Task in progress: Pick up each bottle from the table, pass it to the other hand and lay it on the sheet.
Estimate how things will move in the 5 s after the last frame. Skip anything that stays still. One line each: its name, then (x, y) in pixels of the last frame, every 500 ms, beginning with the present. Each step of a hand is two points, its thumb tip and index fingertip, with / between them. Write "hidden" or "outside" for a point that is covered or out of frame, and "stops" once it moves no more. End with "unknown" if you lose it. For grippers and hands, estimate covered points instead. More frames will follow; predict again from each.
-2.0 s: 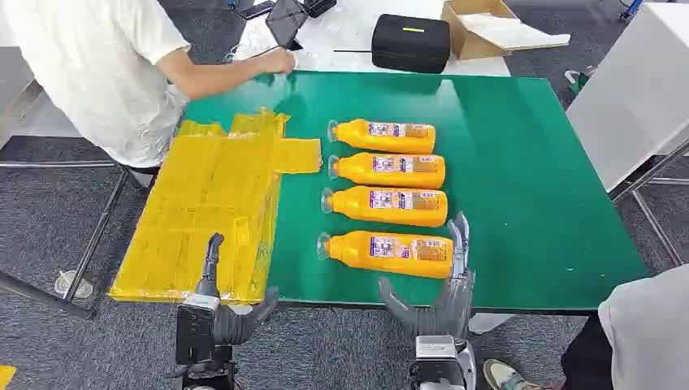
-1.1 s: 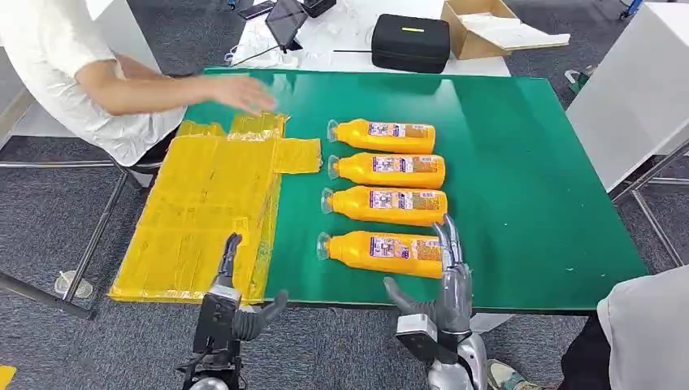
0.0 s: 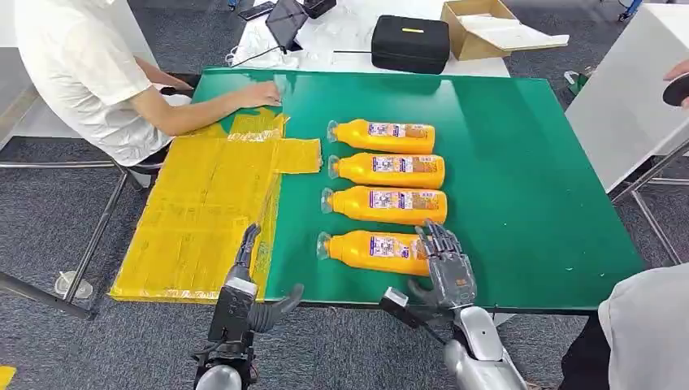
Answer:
orange detergent bottle: (390, 253) (388, 246) (387, 240) (386, 239) (383, 246) (374, 249) (344, 245) (293, 256) (277, 259) (267, 259) (252, 253)
white handheld scanner with black face: (679, 89) (674, 98) (668, 110) (675, 100) hidden hidden hidden hidden hidden hidden hidden
left robot hand: (300, 285)/(257, 225) (303, 284)/(258, 223) (306, 283)/(262, 221) (308, 282)/(264, 221) (303, 280)/(256, 221) (298, 294)/(264, 246) (293, 293)/(273, 242) (296, 285)/(269, 237) (299, 275)/(273, 227) (296, 264)/(279, 228) (281, 257)/(258, 233)
right robot hand: (410, 281)/(418, 227) (415, 271)/(422, 215) (419, 263)/(421, 217) (423, 263)/(421, 218) (416, 274)/(419, 227) (395, 284)/(413, 240) (369, 281)/(385, 235) (334, 290)/(334, 241) (321, 293)/(321, 242) (309, 299)/(309, 244) (296, 319)/(297, 253)
human hand with red bracelet on the right: (683, 103)/(664, 78) (671, 112)/(661, 86) (660, 124)/(645, 102) (673, 109)/(651, 95) outside outside outside outside outside outside outside

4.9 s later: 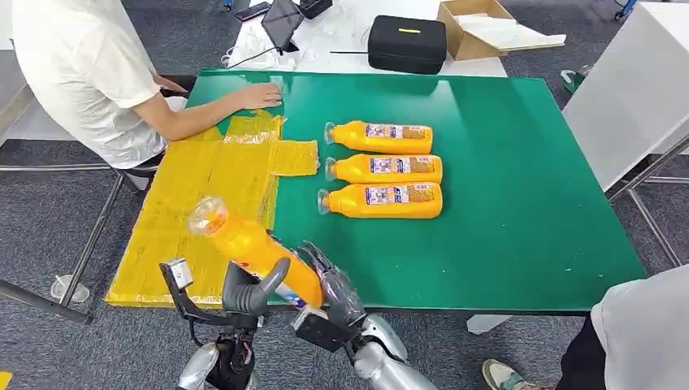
orange detergent bottle: (258, 255) (228, 243) (231, 228) (237, 232) (235, 229) (224, 220) (224, 220) (229, 221) stops
white handheld scanner with black face: hidden (678, 207) (657, 181) (614, 179) (599, 179) (601, 172) hidden hidden hidden hidden hidden
left robot hand: (286, 260)/(267, 233) (262, 247)/(221, 235) (255, 245)/(214, 212) (253, 248)/(243, 205) (242, 251)/(243, 206) (234, 253)/(243, 196) (234, 254)/(242, 196) (251, 248)/(262, 188) (271, 244)/(276, 185) (299, 247)/(278, 183) (321, 252)/(277, 181)
right robot hand: (298, 314)/(300, 247) (287, 343)/(284, 280) (334, 290)/(339, 233) (356, 271)/(361, 217) (360, 267)/(364, 212) (365, 264)/(370, 212) (367, 264)/(371, 212) (373, 273)/(381, 220) (378, 280)/(388, 225) (382, 284)/(397, 227) (389, 284)/(408, 225)
human hand (seated person's right hand) on the left: (271, 86)/(282, 94) (271, 86)/(282, 94) (271, 86)/(282, 94) (271, 86)/(282, 94) (271, 86)/(282, 94) (271, 86)/(282, 94) (271, 86)/(282, 94) (271, 86)/(283, 94) (273, 84)/(284, 91) (305, 136)/(312, 148) (324, 190)/(326, 207)
human hand with red bracelet on the right: outside (670, 183)/(649, 181) (630, 140)/(608, 140) (576, 145)/(556, 150) (563, 151)/(543, 156) (566, 145)/(546, 153) (687, 108)/(675, 101) outside outside outside outside

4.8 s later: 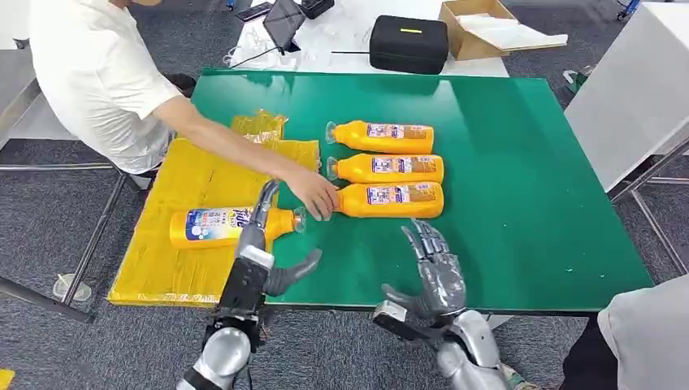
orange detergent bottle: (231, 227) (226, 215) (222, 203) (223, 175) (234, 122) stops
orange detergent bottle: (385, 200) (390, 216) (394, 231) (396, 239) (397, 235) (401, 237) (405, 242) (379, 242) (353, 244) (325, 248) (302, 249)
left robot hand: (319, 251)/(276, 181) (324, 253)/(278, 181) (329, 256)/(281, 182) (332, 256)/(283, 180) (334, 252)/(284, 175) (334, 254)/(284, 176) (304, 264)/(245, 191) (315, 278)/(274, 210) (319, 276)/(286, 210) (319, 265)/(287, 198) (316, 255)/(283, 194)
right robot hand: (384, 287)/(404, 227) (397, 280)/(414, 222) (410, 273)/(425, 216) (421, 268)/(430, 214) (431, 265)/(427, 220) (434, 270)/(434, 224) (427, 283)/(444, 238) (404, 283)/(420, 234) (379, 286)/(394, 234) (352, 290)/(364, 237) (333, 298)/(343, 240)
human hand (seated person's right hand) on the left: (336, 190)/(338, 207) (307, 190)/(309, 208) (279, 191)/(280, 209) (264, 162)/(269, 177) (269, 86)/(284, 94) (293, 87)/(310, 98) stops
seated person's other hand: outside outside outside (178, 94)/(193, 93) outside (162, 92)/(178, 92) outside outside outside outside outside

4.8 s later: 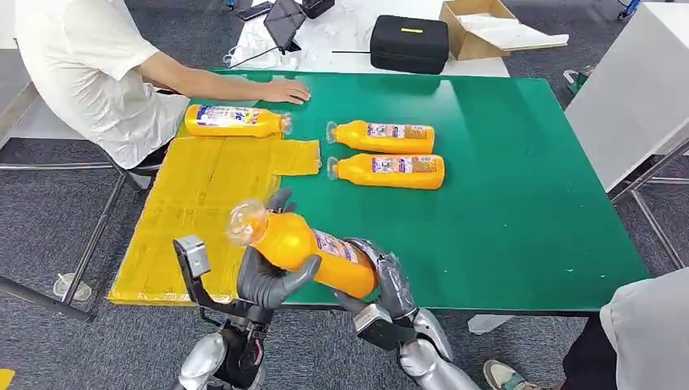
orange detergent bottle: (308, 251) (293, 246) (278, 241) (262, 235) (240, 226) (237, 239) (231, 233) (230, 231) (240, 236) stops
white handheld scanner with black face: hidden hidden hidden hidden (659, 213) (598, 215) (588, 218) (624, 183) hidden hidden hidden
left robot hand: (319, 257)/(287, 191) (312, 252)/(277, 199) (306, 247)/(267, 207) (295, 243)/(255, 211) (267, 243)/(239, 199) (255, 259)/(251, 213) (248, 255)/(255, 199) (248, 256)/(253, 198) (265, 256)/(268, 202) (293, 259)/(301, 204) (313, 252)/(306, 182)
right robot hand: (336, 293)/(347, 239) (328, 306)/(337, 241) (320, 318)/(328, 242) (318, 324)/(327, 239) (340, 304)/(356, 219) (363, 288)/(367, 207) (341, 285)/(367, 206) (331, 280)/(366, 207) (329, 283)/(367, 212) (334, 283)/(372, 212) (339, 283)/(377, 213)
human hand (seated person's right hand) on the left: (293, 84)/(310, 95) (293, 84)/(310, 95) (293, 84)/(310, 95) (293, 84)/(310, 95) (293, 84)/(310, 95) (293, 84)/(310, 95) (292, 85)/(309, 96) (291, 86)/(308, 98) (292, 84)/(309, 96) (293, 84)/(309, 96) (310, 75)/(319, 86)
human hand with red bracelet on the right: outside outside outside outside (633, 168)/(610, 169) (572, 177)/(549, 181) (556, 181)/(534, 189) (591, 145)/(570, 149) outside outside outside

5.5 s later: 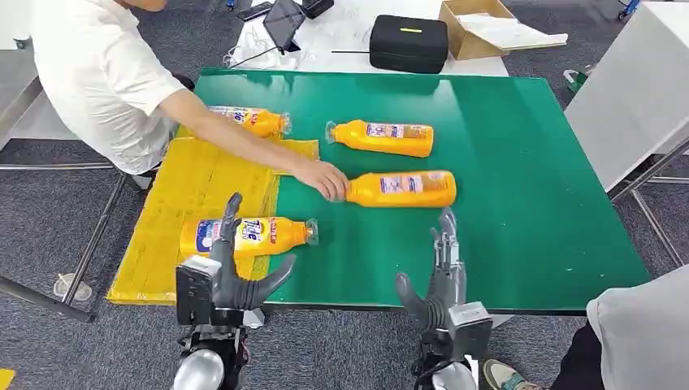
orange detergent bottle: (244, 238) (244, 238) (244, 238) (225, 163) (224, 149) stops
orange detergent bottle: (399, 190) (398, 210) (397, 229) (397, 229) (397, 229) (397, 229) (397, 229) (393, 224) (393, 223) (391, 226) (378, 227)
white handheld scanner with black face: hidden hidden (681, 67) (663, 76) (651, 71) (644, 56) (618, 72) (603, 98) (607, 99) (663, 67) hidden
left robot hand: (294, 256)/(238, 195) (307, 261)/(255, 198) (320, 265)/(271, 201) (328, 263)/(281, 196) (336, 262)/(289, 195) (337, 257)/(290, 191) (339, 254)/(291, 186) (344, 253)/(298, 185) (348, 251)/(303, 183) (344, 246)/(296, 182) (316, 248)/(264, 195)
right robot hand: (401, 275)/(434, 229) (405, 272)/(428, 223) (409, 269)/(422, 217) (413, 268)/(416, 213) (410, 267)/(413, 215) (416, 262)/(418, 210) (424, 252)/(426, 198) (428, 247)/(427, 194) (431, 243)/(426, 199) (427, 249)/(422, 207) (407, 260)/(412, 216)
human hand (seated person's right hand) on the left: (346, 182)/(343, 198) (324, 200)/(324, 219) (301, 218)/(305, 239) (265, 152)/(266, 169) (279, 73)/(290, 86) (294, 82)/(307, 93) (294, 81)/(307, 93) outside outside outside outside
seated person's other hand: outside outside (175, 94)/(189, 94) (177, 92)/(192, 92) outside (167, 88)/(183, 90) (169, 89)/(185, 92) outside (167, 96)/(183, 96) (162, 96)/(175, 96) (158, 93)/(169, 92)
human hand with red bracelet on the right: outside outside (687, 78)/(668, 48) (666, 86)/(637, 65) (648, 83)/(623, 59) (637, 68)/(618, 44) (614, 84)/(589, 67) (598, 106)/(585, 86) (605, 105)/(587, 92) (651, 88)/(644, 61) outside

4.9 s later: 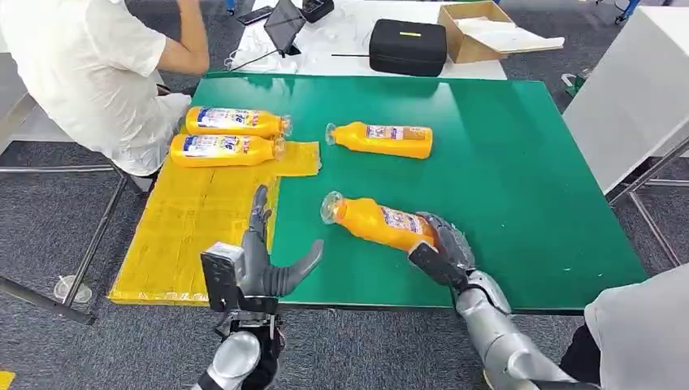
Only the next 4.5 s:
orange detergent bottle: (382, 224) (361, 237) (297, 255) (291, 255) (281, 248) (257, 237) (222, 233) (225, 233) (219, 238) (214, 237)
orange detergent bottle: (382, 141) (384, 138) (390, 151) (391, 214) (391, 239) stops
white handheld scanner with black face: hidden hidden hidden hidden hidden hidden (673, 210) (644, 202) (624, 205) (637, 205)
left robot hand: (320, 241)/(264, 186) (301, 277)/(263, 229) (313, 275)/(272, 221) (316, 266)/(275, 212) (311, 254)/(272, 211) (291, 241)/(245, 209) (258, 234)/(214, 203) (246, 248)/(235, 206) (240, 259)/(241, 210) (237, 259)/(238, 208)
right robot hand: (413, 256)/(417, 213) (380, 276)/(394, 227) (336, 287)/(333, 233) (317, 291)/(320, 237) (305, 295)/(309, 235) (307, 297)/(307, 233) (354, 288)/(350, 230) (386, 274)/(381, 222) (373, 269)/(371, 214) (368, 274)/(367, 217)
human hand (seated person's right hand) on the left: outside (338, 103)/(344, 123) (353, 151)/(350, 167) (342, 201)/(341, 216) (302, 176)/(304, 190) (204, 187)/(202, 200) (149, 222)/(138, 236) (144, 229)/(130, 242) stops
seated person's other hand: (158, 94)/(169, 93) (159, 90)/(171, 90) outside outside (168, 92)/(182, 90) (167, 90)/(182, 89) (173, 90)/(188, 89) (177, 92)/(193, 91) stops
human hand with red bracelet on the right: outside outside outside outside outside outside (648, 164)/(627, 167) (611, 161)/(589, 165) (585, 169)/(563, 175) (599, 172)/(578, 181)

